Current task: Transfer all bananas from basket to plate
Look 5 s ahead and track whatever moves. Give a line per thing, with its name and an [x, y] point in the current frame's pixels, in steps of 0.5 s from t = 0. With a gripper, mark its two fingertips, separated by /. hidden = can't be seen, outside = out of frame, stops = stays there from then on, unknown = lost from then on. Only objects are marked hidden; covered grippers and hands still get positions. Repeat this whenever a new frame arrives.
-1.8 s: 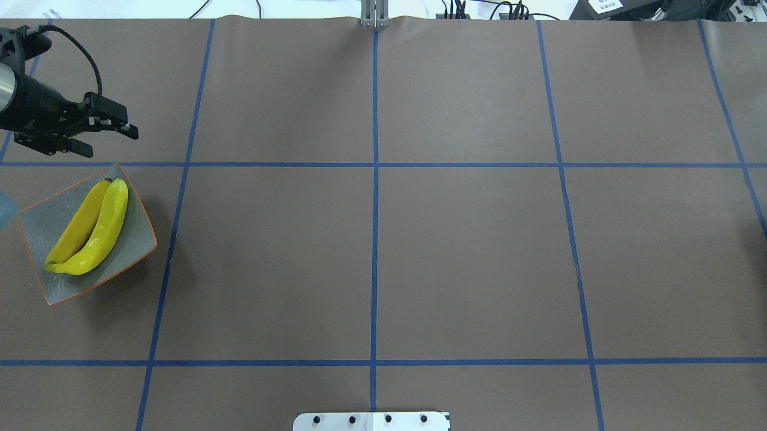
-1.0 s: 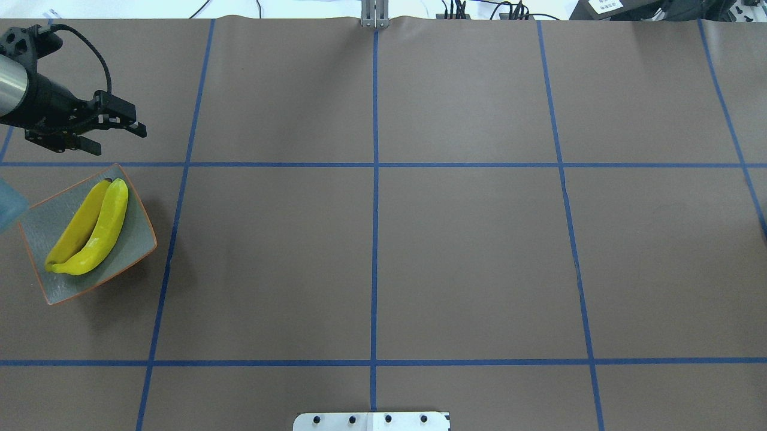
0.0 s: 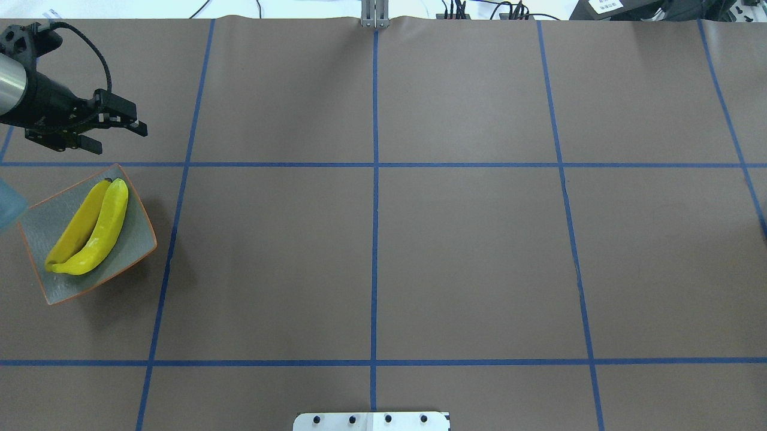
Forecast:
yellow banana: hidden hidden hidden hidden hidden hidden hidden hidden [661, 96] [534, 115] [455, 129]
robot's left gripper: [103, 148]/[145, 132] [103, 148]/[145, 132] [103, 148]/[145, 132] [105, 146]/[146, 130] [111, 144]/[152, 126] [116, 143]/[158, 125] [124, 145]/[165, 127] [145, 129]/[186, 111] [182, 107]/[219, 88] [248, 107]/[282, 82] [313, 107]/[349, 79]
robot's right gripper: outside outside outside outside outside outside outside outside [652, 89]/[670, 96] [513, 110]/[531, 118] [446, 128]/[463, 137]

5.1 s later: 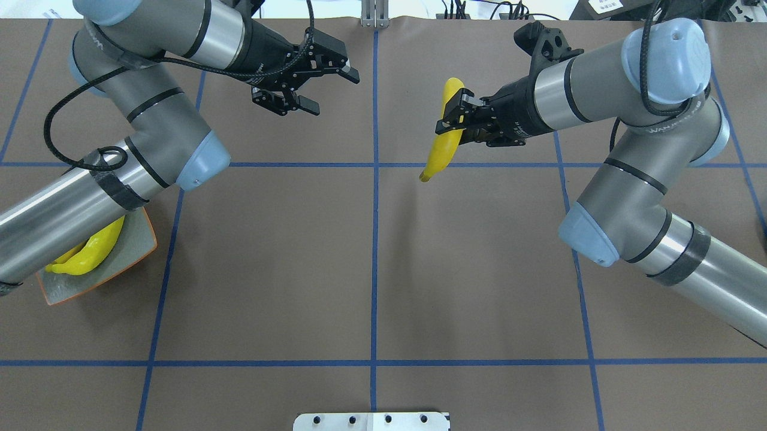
yellow banana: [447, 131] [420, 133] [410, 133] [403, 136] [401, 140] [401, 143] [402, 145] [380, 147] [284, 143] [171, 136] [81, 138]
robot's left gripper: [319, 108]/[355, 79] [349, 119]/[385, 85] [371, 124]/[403, 84] [380, 126]/[412, 86] [392, 131]/[423, 93] [396, 133]/[425, 99] [408, 127]/[423, 108] [390, 130]/[404, 113] [285, 133]/[296, 120] [173, 132]/[186, 126] [87, 136]/[105, 134]
robot's right gripper: [440, 129]/[457, 138] [413, 135]/[430, 143] [402, 136]/[419, 143] [398, 138]/[414, 145] [395, 139]/[412, 145] [394, 139]/[411, 145] [392, 140]/[413, 147] [428, 143]/[458, 155] [486, 134]/[514, 148] [529, 137]/[557, 152] [571, 128]/[600, 141]

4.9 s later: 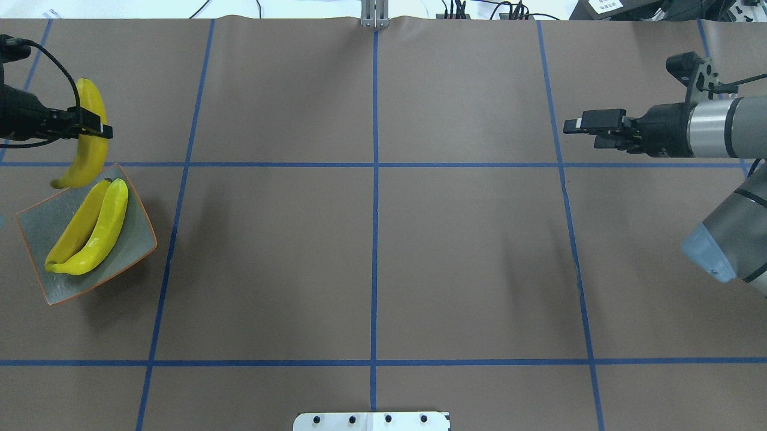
yellow banana: [88, 136] [45, 148] [36, 177] [36, 193] [38, 202] [54, 209] [68, 215] stops
robot's left gripper: [97, 134]/[114, 132] [42, 140]/[65, 140] [36, 172]/[60, 173] [36, 190]/[60, 192] [37, 199]/[61, 201] [29, 204]/[70, 208] [38, 201]/[90, 205] [95, 179]/[145, 178] [131, 164]/[180, 160] stops
robot's right gripper: [565, 128]/[594, 142] [611, 118]/[645, 127] [616, 113]/[653, 120] [616, 111]/[652, 119] [616, 110]/[652, 118] [616, 110]/[652, 118] [618, 108]/[654, 117] [662, 96]/[698, 107] [747, 119]/outside outside outside

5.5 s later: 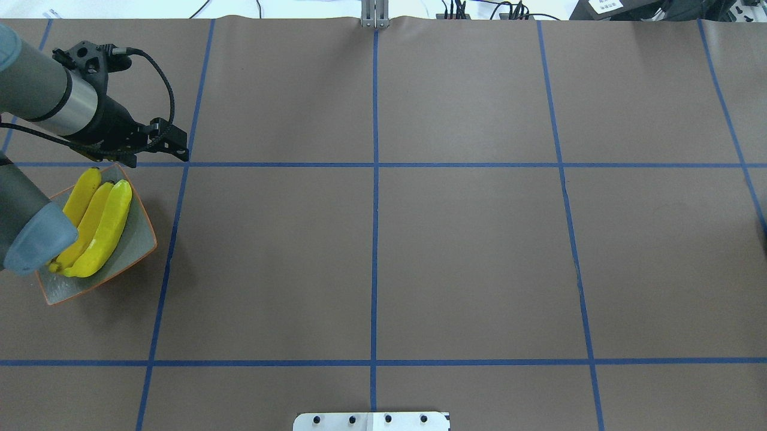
yellow banana: hidden hidden hidden hidden hidden hidden hidden hidden hidden [699, 111] [613, 135]
robot's left gripper: [138, 161]/[185, 156] [138, 160]/[186, 155] [137, 160]/[185, 155] [136, 160]/[184, 154] [135, 160]/[183, 154] [135, 160]/[184, 155] [137, 160]/[185, 154] [139, 159]/[187, 154] [146, 154]/[193, 148] [174, 139]/[217, 129] [210, 121]/[243, 105]
robot's right gripper: outside outside outside outside outside outside outside outside outside [723, 118]/[739, 117] [597, 147]/[612, 146]

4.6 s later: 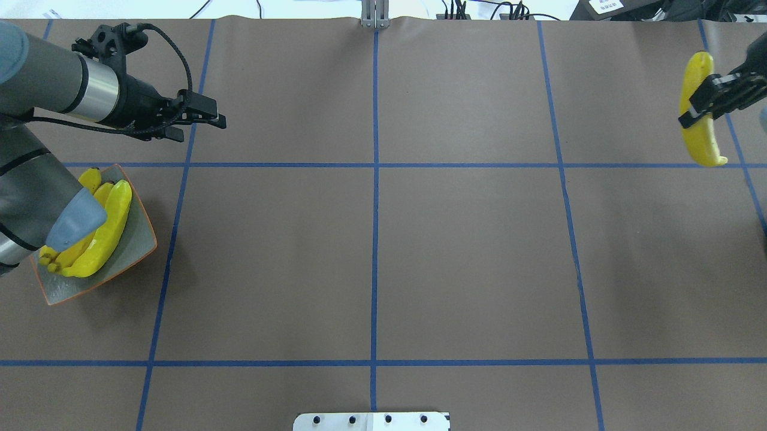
yellow banana: [699, 111] [586, 144] [517, 167] [484, 174] [451, 182] [418, 190] [410, 186] [406, 186] stops
robot's left gripper: [184, 135]/[223, 123] [218, 117]/[250, 100] [251, 114]/[281, 98] [297, 116]/[328, 96] [328, 136]/[360, 116] [345, 146]/[378, 126] [356, 153]/[389, 130] [359, 152]/[392, 129] [367, 155]/[400, 133] [374, 157]/[405, 137] [380, 158]/[408, 140]
robot's right gripper: [685, 124]/[700, 122] [565, 155]/[581, 154] [498, 170]/[515, 172] [455, 181]/[473, 184] [418, 191]/[437, 193] [398, 194]/[417, 196] [391, 192]/[409, 192] [388, 192]/[407, 192] stops

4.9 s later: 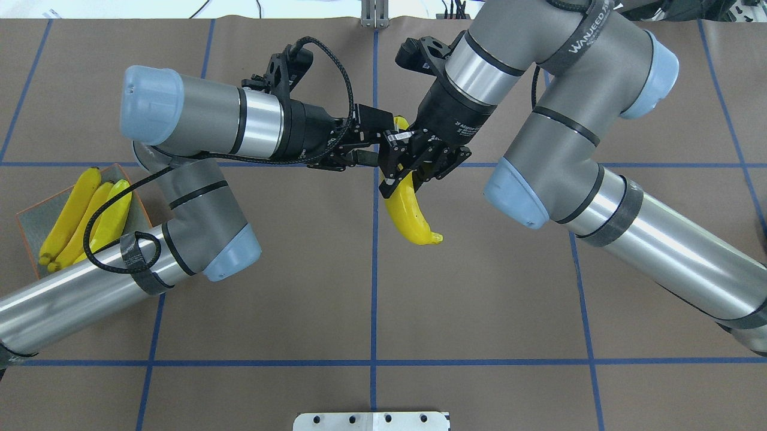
yellow banana: [404, 188] [404, 188] [407, 190] [403, 189] [346, 185] [234, 183] [150, 185] [119, 197] [88, 209] [68, 218] [77, 217]
robot's left gripper: [379, 158]/[408, 139] [386, 159]/[411, 143] [397, 158]/[412, 149] [396, 157]/[410, 147] [342, 157]/[355, 147] [232, 156]/[243, 148] [144, 153]/[155, 145] [100, 179]/[111, 170] [73, 189]/[84, 179] [61, 195]/[72, 185] [48, 202]/[69, 183]
robot's right gripper: [385, 195]/[404, 195] [384, 195]/[404, 195] [385, 196]/[405, 195] [401, 192]/[444, 190] [443, 167]/[484, 169] [466, 159]/[506, 162] [472, 157]/[512, 160] [476, 153]/[517, 157] [478, 152]/[519, 156] [482, 153]/[523, 157] [486, 150]/[527, 154]

